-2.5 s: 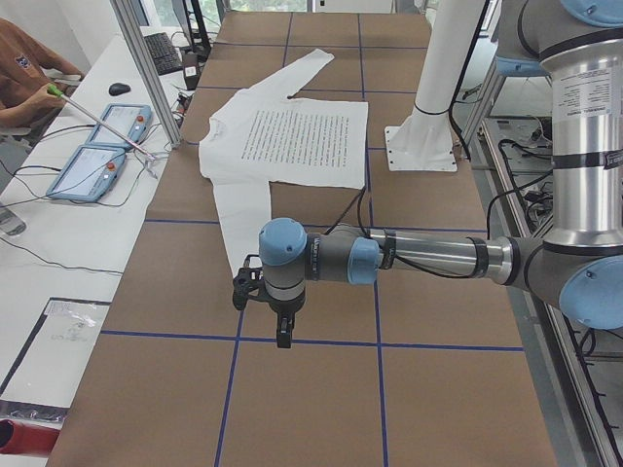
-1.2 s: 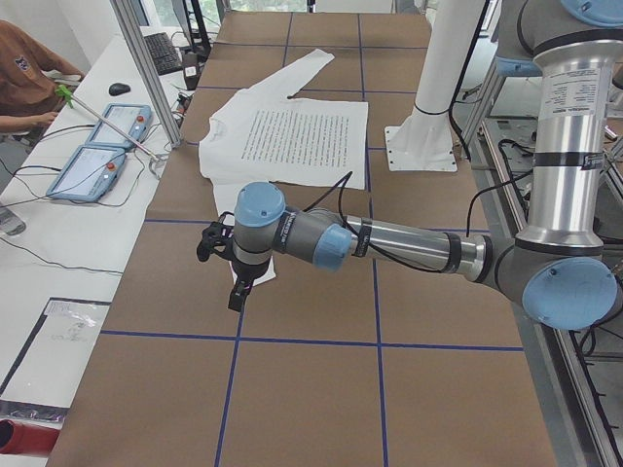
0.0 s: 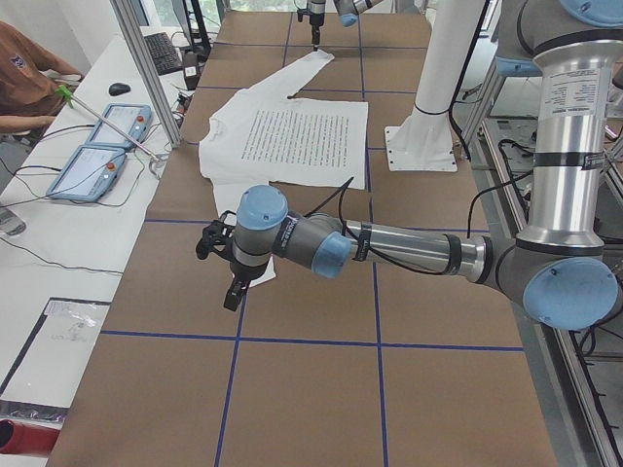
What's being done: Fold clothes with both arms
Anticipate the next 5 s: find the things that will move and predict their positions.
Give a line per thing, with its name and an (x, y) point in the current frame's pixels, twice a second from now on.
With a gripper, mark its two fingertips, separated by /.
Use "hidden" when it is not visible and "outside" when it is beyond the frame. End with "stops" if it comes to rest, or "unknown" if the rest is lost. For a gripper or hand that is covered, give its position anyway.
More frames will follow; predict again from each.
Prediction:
robot's left gripper: (233, 305)/(250, 275) (234, 306)/(250, 276) (234, 307)/(250, 277) (233, 309)/(249, 279) (233, 310)/(249, 279) (232, 309)/(249, 278) (231, 308)/(248, 278) (229, 307)/(246, 277) (229, 314)/(246, 283) (226, 324)/(243, 292) (223, 327)/(239, 296)
robot's right gripper: (316, 51)/(315, 44) (319, 52)/(318, 44) (320, 53)/(319, 46) (320, 53)/(319, 48) (320, 51)/(320, 51) (322, 47)/(322, 46) (308, 43)/(308, 43) (278, 43)/(278, 43) (257, 53)/(257, 53) (258, 97)/(258, 97) (254, 126)/(254, 126)

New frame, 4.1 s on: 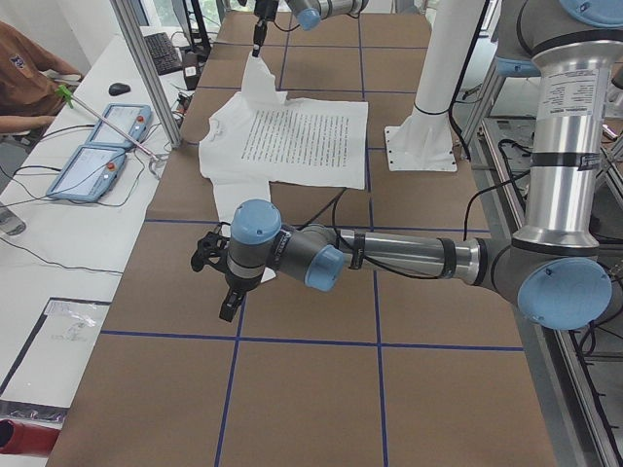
robot's left gripper: (229, 315)/(245, 284) (225, 325)/(241, 294) (222, 327)/(238, 296) (216, 329)/(232, 297) (212, 330)/(228, 298) (217, 308)/(228, 278) (247, 281)/(249, 254) (256, 286)/(256, 261) (253, 295)/(254, 271) (249, 295)/(250, 274) (249, 293)/(250, 276)
robot's right gripper: (255, 59)/(255, 59) (259, 105)/(259, 105) (253, 130)/(253, 129) (246, 140)/(246, 140) (242, 147)/(245, 141) (245, 140)/(250, 131) (254, 108)/(259, 96) (266, 75)/(269, 65) (270, 66)/(272, 56) stops

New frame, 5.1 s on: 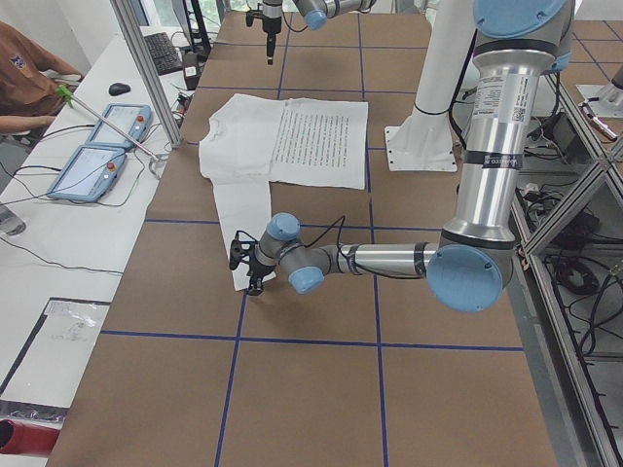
white long-sleeve shirt with printed text: (274, 160) (274, 160) (274, 160) (274, 159) (275, 158) (275, 156) (278, 150) (280, 144) (281, 138) stops
robot's left gripper: (249, 293)/(250, 276) (249, 292)/(250, 275) (250, 291)/(251, 275) (251, 289)/(252, 276) (251, 280)/(251, 279) (252, 253)/(252, 252) (249, 183)/(249, 182) (236, 130)/(236, 129) (235, 65)/(234, 65) (251, 67)/(251, 66) (263, 80)/(263, 79)
robot's right gripper: (271, 65)/(272, 55) (271, 65)/(273, 55) (271, 64)/(273, 55) (271, 64)/(273, 55) (271, 64)/(273, 55) (271, 64)/(273, 54) (280, 62)/(281, 52) (291, 58)/(292, 48) (297, 56)/(298, 46) stops

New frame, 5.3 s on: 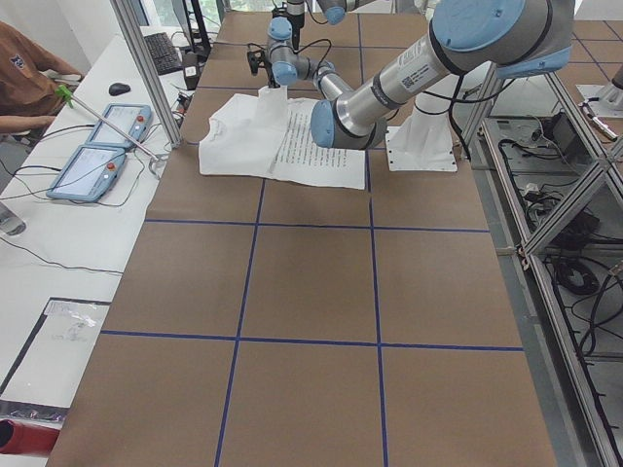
robot's left gripper: (271, 87)/(271, 87) (277, 96)/(275, 85) (271, 100)/(269, 81) (270, 121)/(269, 102) (278, 141)/(281, 121) (284, 143)/(287, 123) stops
robot's right gripper: (297, 56)/(297, 46) (296, 57)/(297, 46) (296, 56)/(296, 46) (302, 60)/(305, 51) (321, 86)/(324, 77) (343, 104)/(346, 94) (354, 108)/(358, 97) (360, 108)/(363, 97) stops

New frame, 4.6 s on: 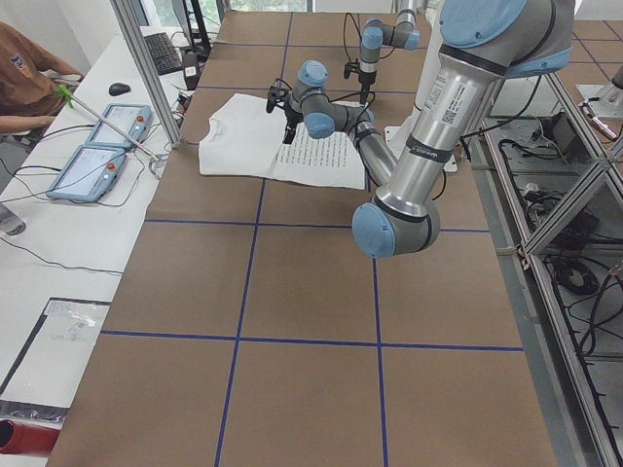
robot's left gripper: (285, 143)/(289, 122) (285, 143)/(289, 123) (285, 143)/(289, 123) (284, 144)/(288, 123) (286, 145)/(289, 124) (312, 158)/(311, 136) (338, 175)/(334, 156) (350, 186)/(346, 170) (357, 190)/(354, 176) (359, 190)/(356, 179) (359, 190)/(356, 181)

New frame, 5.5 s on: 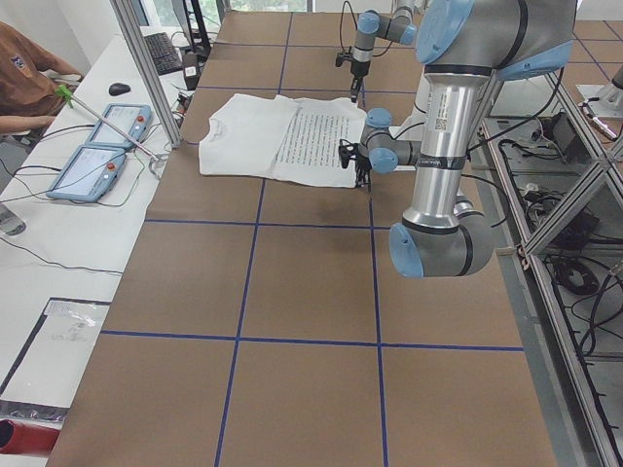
white long-sleeve shirt with printed text: (284, 140) (286, 138) (289, 136) (314, 139) (316, 140) (309, 142) (302, 144) (298, 145) (295, 146) stops
robot's left gripper: (358, 187)/(357, 184) (359, 180)/(359, 179) (372, 158)/(371, 157) (401, 139)/(401, 139) (411, 137)/(411, 136) (366, 133)/(366, 132) (334, 142)/(334, 141) (309, 152)/(309, 151) (289, 160)/(289, 160) (273, 168)/(273, 168) (261, 176)/(261, 176)
robot's right gripper: (354, 103)/(354, 102) (352, 101)/(353, 100) (362, 93)/(363, 92) (387, 80)/(387, 80) (390, 65)/(390, 65) (366, 65)/(366, 65) (334, 59)/(334, 59) (305, 66)/(306, 66) (289, 64)/(290, 64) (275, 74)/(275, 74) (269, 80)/(269, 80)

